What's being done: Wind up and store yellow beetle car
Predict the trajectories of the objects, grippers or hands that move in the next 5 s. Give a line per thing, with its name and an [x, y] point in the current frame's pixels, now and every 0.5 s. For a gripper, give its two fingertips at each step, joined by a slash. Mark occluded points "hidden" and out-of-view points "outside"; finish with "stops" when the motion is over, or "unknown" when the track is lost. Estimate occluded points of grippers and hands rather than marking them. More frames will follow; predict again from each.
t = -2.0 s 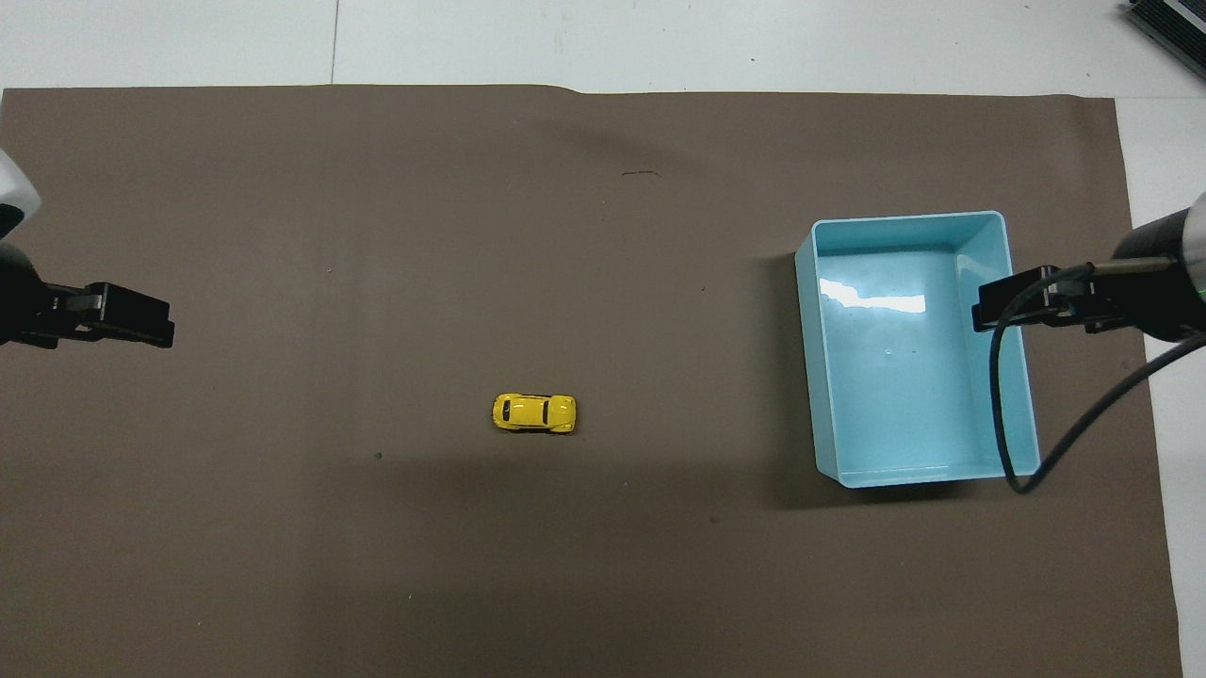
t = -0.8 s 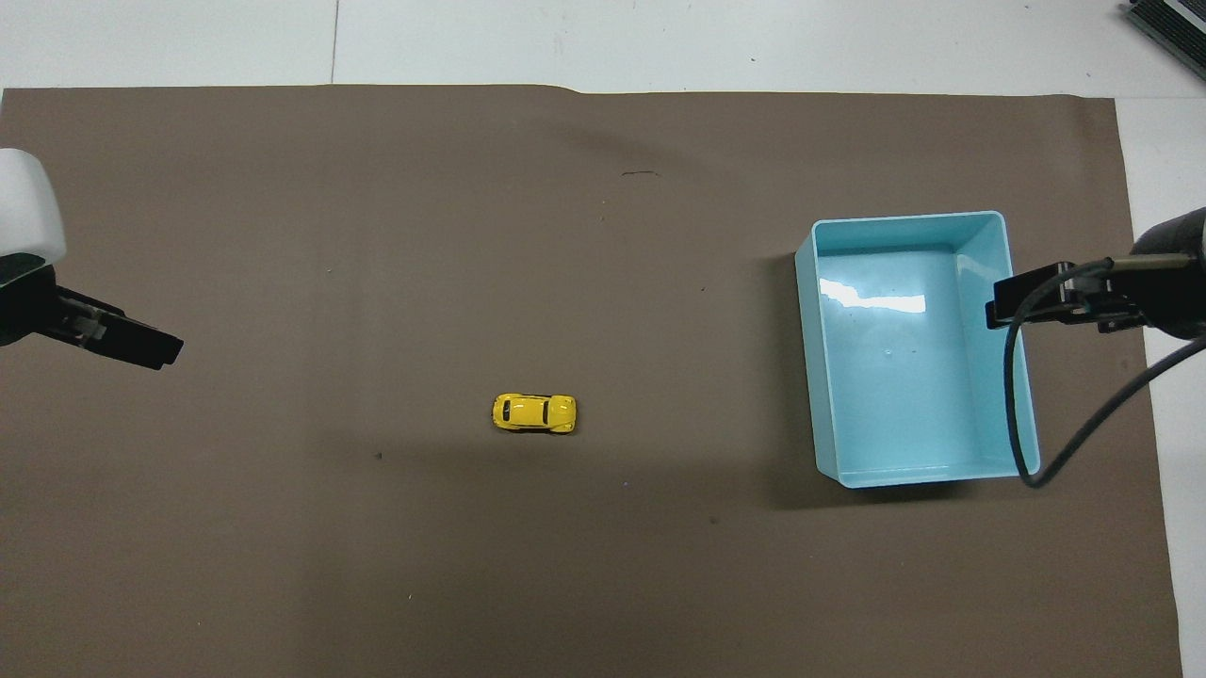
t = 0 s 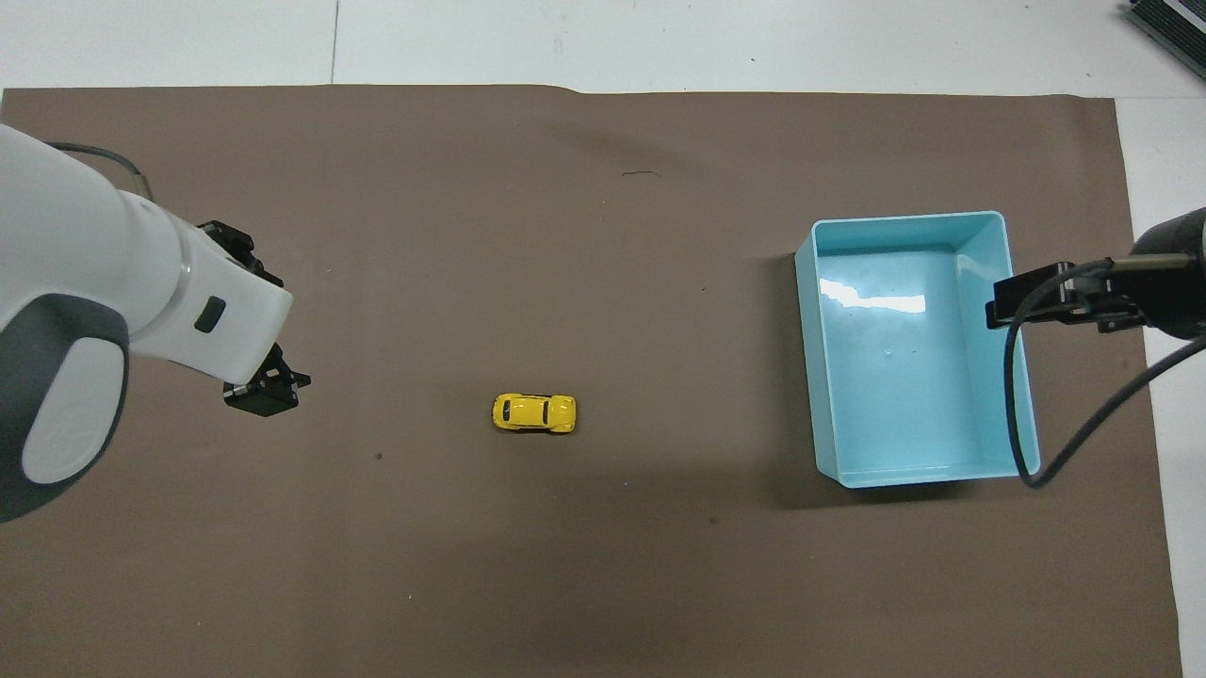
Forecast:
yellow beetle toy car: [535, 412] [535, 412] [535, 412] hidden hidden hidden [488, 405] [465, 403] [435, 403] [592, 404] [760, 401]
robot's left gripper: [290, 375]/[263, 287] [398, 379]/[385, 299] [514, 408]/[508, 339] [534, 437]/[527, 371] [532, 419]/[528, 389] [521, 418]/[518, 389] [491, 417]/[487, 388] [439, 413]/[437, 384] [414, 415]/[410, 375] [368, 363]/[346, 291] [263, 298]/[189, 254]

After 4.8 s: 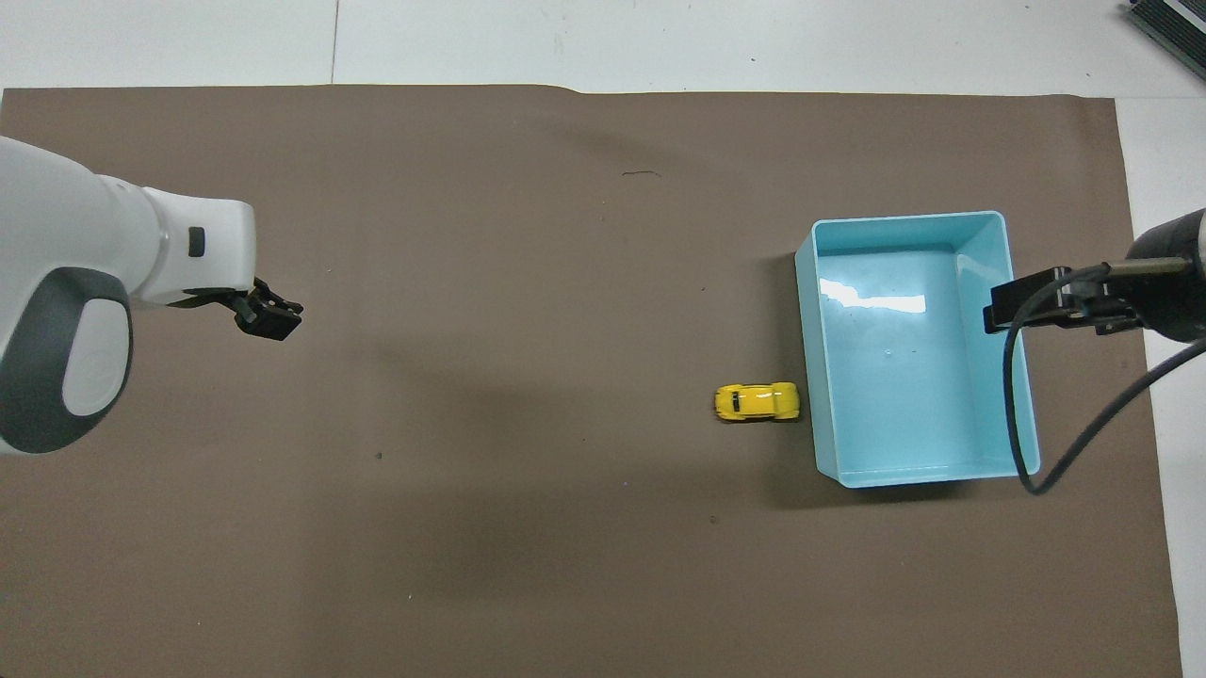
yellow beetle toy car: [757, 401] [764, 401] [769, 401] [769, 401] [769, 401] [769, 401] [770, 401] [765, 399] [765, 385] [804, 364] [903, 363]
robot's left gripper: [300, 314]/[243, 254] [216, 278]/[124, 277] [147, 292]/[41, 303] [127, 323]/[19, 327] stops
robot's right gripper: [1100, 320]/[994, 318] [1071, 317]/[972, 341] [948, 337]/[888, 420] [841, 329]/[822, 419] [771, 344]/[771, 422] [767, 362]/[772, 434] [761, 364]/[769, 431] [774, 368]/[781, 421] [744, 364]/[748, 397] [830, 334]/[835, 372] [901, 338]/[910, 374]

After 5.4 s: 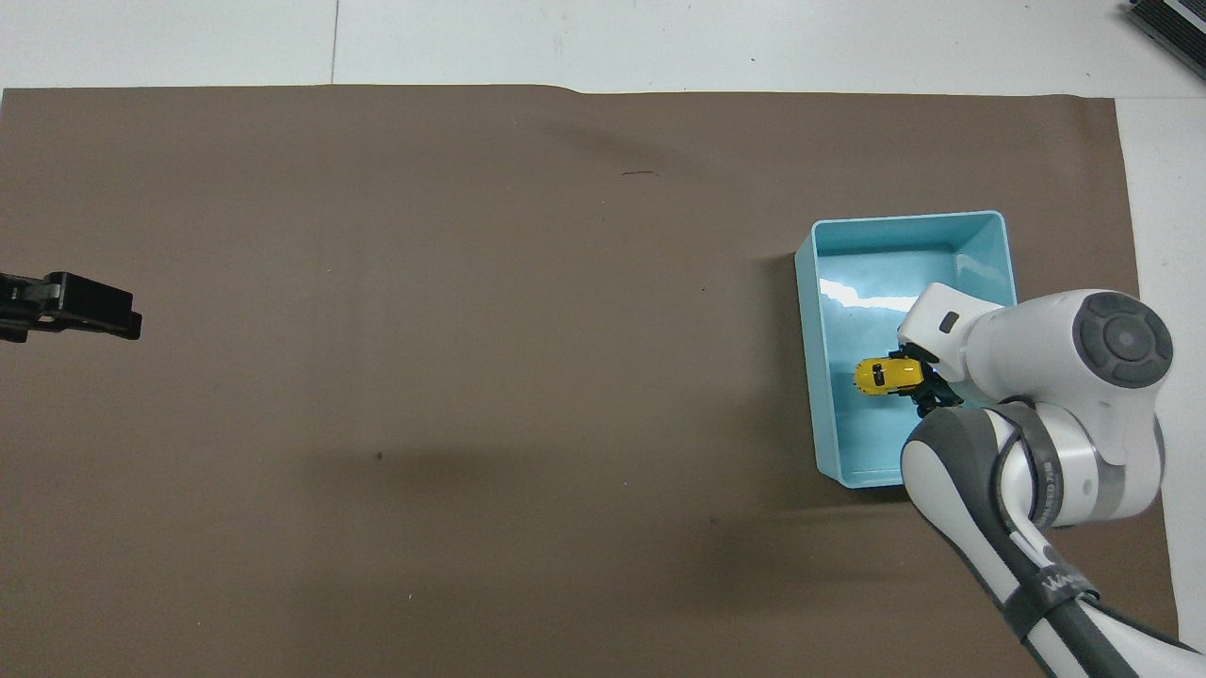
robot's right gripper: [901, 353]/[909, 387] [894, 358]/[901, 390] [885, 357]/[894, 398] [900, 321]/[913, 392] [963, 286]/[947, 369] [977, 323]/[901, 377] [1048, 338]/[947, 352] [1122, 325]/[1013, 335] [1109, 314]/[1002, 324] [1122, 312]/[1014, 321] [1123, 312]/[1015, 321]

